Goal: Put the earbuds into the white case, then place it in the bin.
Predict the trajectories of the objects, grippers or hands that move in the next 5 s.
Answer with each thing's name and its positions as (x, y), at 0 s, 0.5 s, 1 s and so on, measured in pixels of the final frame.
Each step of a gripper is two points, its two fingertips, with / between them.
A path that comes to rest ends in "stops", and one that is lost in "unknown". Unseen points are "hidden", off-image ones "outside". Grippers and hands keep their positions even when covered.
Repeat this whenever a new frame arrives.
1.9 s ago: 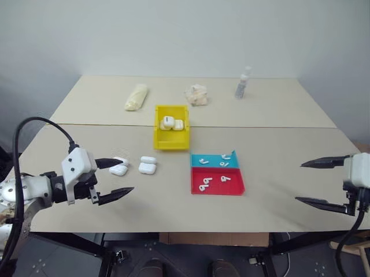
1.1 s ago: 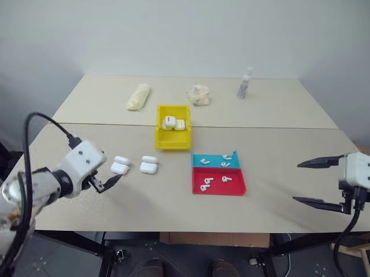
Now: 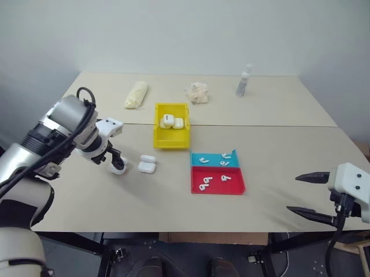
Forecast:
white earbud case: (119, 166) (119, 166) (119, 166) (118, 165) (117, 165) (131, 154) (163, 162) (175, 173) (179, 179) (179, 175) (178, 175)
left gripper: (106, 155)/(122, 169) (109, 158)/(126, 169) (108, 162)/(123, 172) (108, 165)/(125, 173) (109, 165)/(123, 172) (124, 151)/(137, 164) (158, 157)/(173, 173) (170, 168)/(185, 183) (174, 174)/(188, 188) (173, 171)/(188, 185) (173, 171)/(188, 184)
right gripper: (295, 179)/(286, 207) (295, 181)/(285, 209) (295, 182)/(285, 208) (295, 182)/(284, 208) (296, 182)/(284, 208) (293, 170)/(285, 200) (251, 166)/(255, 197) (236, 166)/(240, 190) (230, 166)/(231, 184) (224, 171)/(224, 185) (223, 172)/(223, 186)

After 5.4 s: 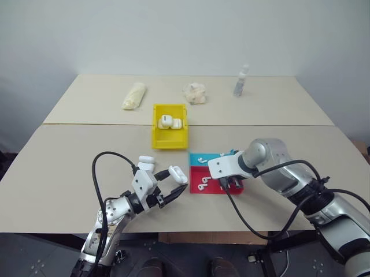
white earbud case: (178, 175) (178, 176) (180, 175) (191, 163) (197, 158) (199, 157) (198, 156) (194, 163) (184, 178) (178, 186) (179, 186)
white earbud: hidden hidden hidden (236, 112) (216, 124) (202, 137) (200, 146) (196, 155) (185, 170) (179, 179) (179, 179)
left gripper: (173, 171)/(188, 184) (173, 172)/(188, 185) (175, 170)/(189, 184) (187, 158)/(203, 177) (193, 152)/(209, 176) (194, 149)/(210, 175) (194, 150)/(210, 175) (190, 156)/(205, 179) (181, 171)/(193, 191) (175, 180)/(187, 198) (175, 180)/(187, 198)
right gripper: (223, 174)/(222, 186) (223, 176)/(222, 182) (223, 172)/(222, 177) (232, 120)/(229, 128) (213, 118)/(210, 130) (199, 130)/(197, 142) (198, 134)/(196, 150) (203, 139)/(202, 156) (215, 145)/(215, 159) (220, 153)/(221, 165) (219, 155)/(224, 165)

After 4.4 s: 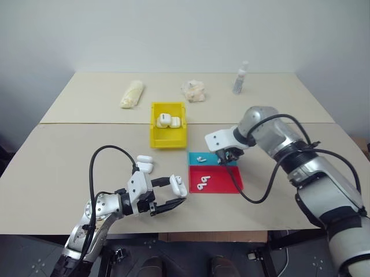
white earbud case: (178, 186) (179, 186) (179, 185) (179, 185) (180, 185) (180, 185) (180, 185) (181, 183) (189, 160) (195, 150) (199, 143)
white earbud: (179, 179) (179, 179) (179, 178) (179, 178) (180, 178) (180, 178) (180, 178) (181, 176) (188, 153) (195, 143) (201, 136)
white earbud: (224, 164) hidden hidden hidden hidden hidden hidden (214, 163) (220, 116) (216, 120) (210, 139)
left gripper: (175, 180)/(187, 199) (175, 180)/(187, 198) (176, 180)/(188, 197) (176, 179)/(188, 196) (176, 179)/(188, 196) (176, 179)/(188, 196) (176, 179)/(188, 196) (177, 177)/(189, 194) (185, 155)/(198, 173) (191, 145)/(205, 164) (195, 139)/(211, 160)
right gripper: (220, 153)/(221, 164) (219, 154)/(223, 165) (219, 156)/(226, 166) (219, 157)/(226, 166) (219, 158)/(225, 166) (219, 160)/(223, 165) (219, 160)/(223, 165) (215, 159)/(219, 164) (220, 112)/(218, 119) (217, 114)/(213, 121) (211, 131)/(208, 138)

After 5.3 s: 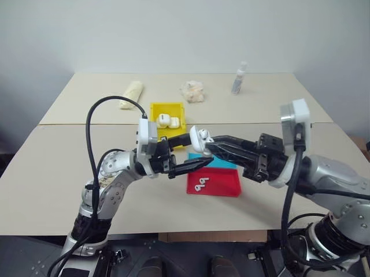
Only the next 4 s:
white earbud case: (201, 141) (211, 144) (221, 148) (223, 146) (221, 140) hidden (176, 130) (176, 134) (176, 134)
left gripper: (197, 136)/(214, 158) (207, 139)/(222, 161) (216, 141)/(229, 163) (218, 139)/(231, 160) (216, 133)/(228, 154) (169, 116)/(186, 118) (166, 126)/(186, 128) (157, 118)/(176, 128) (140, 151)/(151, 175)
right gripper: (209, 138)/(205, 145) (204, 139)/(201, 145) (199, 140)/(198, 145) (204, 135)/(204, 140) (226, 124)/(225, 126) (254, 132)/(253, 134) (253, 141)/(252, 143) (277, 159)/(277, 162) (298, 194)/(297, 196)

